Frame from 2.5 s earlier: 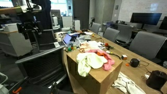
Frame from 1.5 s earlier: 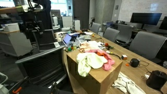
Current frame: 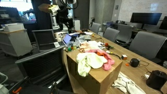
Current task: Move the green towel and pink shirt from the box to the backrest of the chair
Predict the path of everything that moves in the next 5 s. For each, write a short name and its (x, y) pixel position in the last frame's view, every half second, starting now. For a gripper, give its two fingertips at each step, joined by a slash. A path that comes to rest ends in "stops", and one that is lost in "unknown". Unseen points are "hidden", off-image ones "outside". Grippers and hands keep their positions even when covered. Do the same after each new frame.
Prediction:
light green towel: (89, 62) (89, 62) (89, 62) (89, 62) (89, 62) (89, 62) (89, 62) (90, 62) (90, 62) (89, 61) (80, 55)
gripper: (70, 33)/(62, 30) (75, 40)/(68, 36) (77, 49)/(72, 44) (77, 55)/(73, 49) (81, 63)/(78, 57) (81, 65)/(78, 59) (82, 66)/(80, 60) (84, 65)/(84, 59) (84, 63)/(83, 59) (83, 59)/(82, 59) (79, 53)/(78, 52)

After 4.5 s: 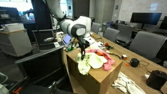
light green towel: (90, 62) (81, 56) (72, 50) (63, 44) (56, 39) (51, 34) (50, 33) (49, 34) (48, 35) (49, 40) (50, 48)
gripper: (83, 60)/(83, 59) (79, 53)/(79, 53) (69, 44)/(69, 43) (59, 36)/(59, 36) (52, 31)/(52, 31) (46, 25)/(46, 25) (45, 23)/(44, 23) (43, 23)/(43, 23) (44, 23)/(43, 23) (46, 23)/(42, 24) (49, 21)/(42, 23)

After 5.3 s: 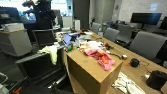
gripper: (55, 24)/(48, 25) (66, 33)/(60, 30) (75, 36)/(70, 32) (84, 41)/(80, 37) (88, 45)/(84, 41) (90, 50)/(87, 45) (90, 54)/(89, 49) (91, 57)/(91, 51) (94, 57)/(94, 52) (95, 56)/(97, 52) (96, 54)/(98, 50)

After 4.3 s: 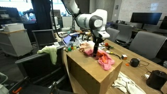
pink and orange shirt: (102, 58) (102, 58) (102, 58) (102, 58) (102, 58) (102, 59) (103, 59) (101, 58) (94, 55) (86, 49) (77, 43)
gripper: (95, 57)/(96, 52) (95, 55)/(97, 51) (96, 53)/(98, 48) (97, 52)/(98, 48) (96, 56)/(97, 52) (97, 59)/(98, 55) (97, 57)/(98, 56) (96, 54)/(96, 54) (90, 50)/(90, 50) (82, 45)/(82, 45) (73, 38)/(73, 37)

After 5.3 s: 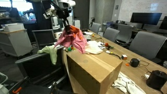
pink and orange shirt: (72, 39) (66, 36) (59, 33) (52, 32) (46, 33) (43, 35) (39, 36) (35, 37) (32, 37) (32, 45) (33, 54)
gripper: (70, 34)/(70, 34) (64, 31)/(64, 30) (57, 28)/(56, 28) (49, 27)/(49, 27) (44, 28)/(43, 28) (38, 30)/(38, 30) (35, 30)/(35, 30) (31, 29)/(31, 30) (29, 29)/(28, 29) (29, 30)/(29, 30) (32, 29)/(27, 31)

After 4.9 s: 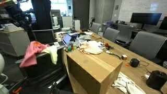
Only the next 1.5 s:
pink and orange shirt: (33, 53) (33, 55) (34, 57) (34, 58)
gripper: (32, 29)/(28, 31) (35, 27)/(25, 31) (40, 27)/(29, 29) (45, 27)/(34, 29)

